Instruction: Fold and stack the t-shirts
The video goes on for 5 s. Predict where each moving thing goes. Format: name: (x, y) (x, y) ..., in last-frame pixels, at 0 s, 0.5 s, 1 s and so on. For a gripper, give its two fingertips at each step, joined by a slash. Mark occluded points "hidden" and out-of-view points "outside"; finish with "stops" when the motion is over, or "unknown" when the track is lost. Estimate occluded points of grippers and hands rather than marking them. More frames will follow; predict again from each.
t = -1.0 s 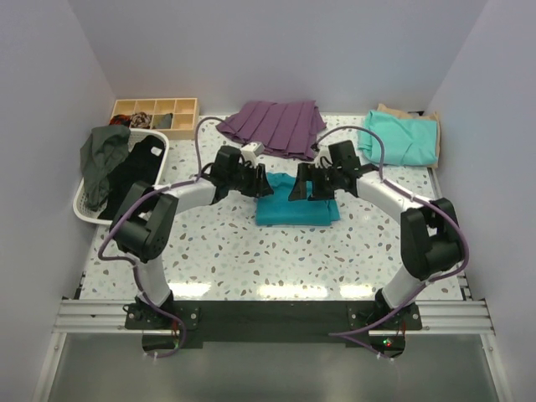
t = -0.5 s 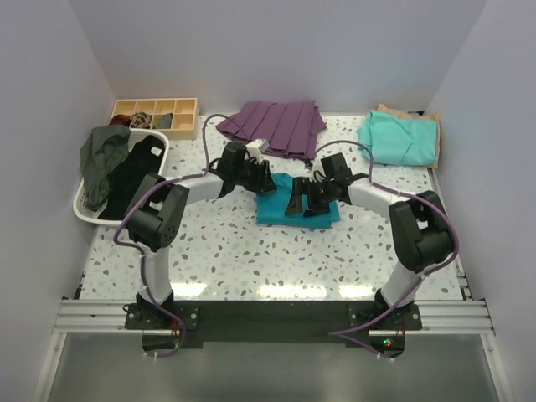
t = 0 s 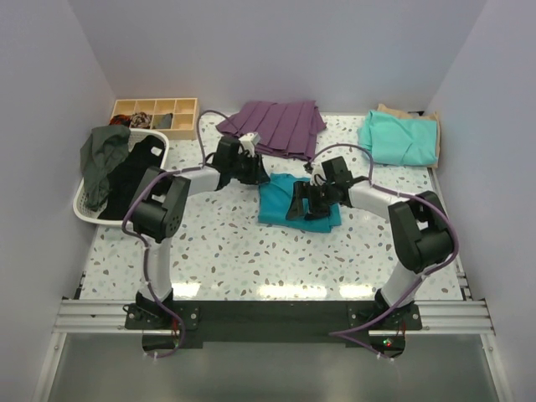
robot's left gripper: (263, 178)/(270, 180) (256, 176)/(263, 177) (257, 210)/(264, 211) (265, 215)/(272, 216) (268, 218)/(275, 219) (262, 211)/(269, 212) (248, 191)/(258, 192) (241, 187)/(251, 188) (233, 163)/(245, 164) stops
robot's right gripper: (287, 217)/(304, 217) (304, 199)/(327, 199) (314, 203)/(338, 204) (315, 209)/(320, 210) (314, 204)/(320, 209) (331, 187)/(347, 191) (327, 194)/(342, 199) (323, 197)/(338, 203) (323, 200)/(339, 205) (323, 202)/(339, 207) (311, 200)/(325, 205)

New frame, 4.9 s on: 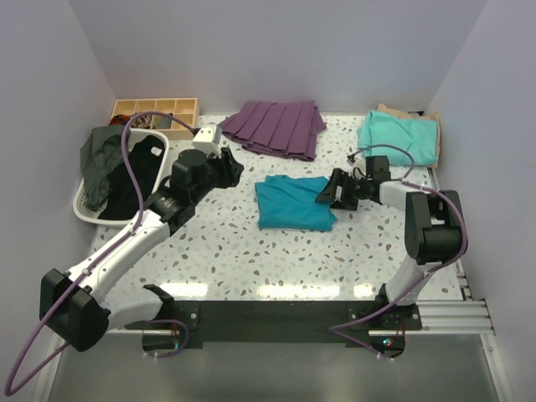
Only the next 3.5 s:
dark teal t-shirt: (295, 203) (275, 204) (294, 173) (361, 128) (388, 129) (399, 130) (403, 133) (405, 136)
robot's left gripper: (230, 165)/(242, 166) (231, 169)/(243, 170) (231, 169)/(243, 171) (236, 169)/(247, 171) (236, 168)/(248, 170) (240, 173)/(251, 175) (236, 170)/(248, 172) (225, 158)/(238, 159)
robot's right gripper: (316, 200)/(330, 206) (297, 208)/(297, 208) (310, 176)/(310, 176) (373, 113)/(374, 113) (405, 141)/(405, 141) (412, 128)/(435, 138) (376, 142)/(403, 149) (336, 157)/(365, 159)

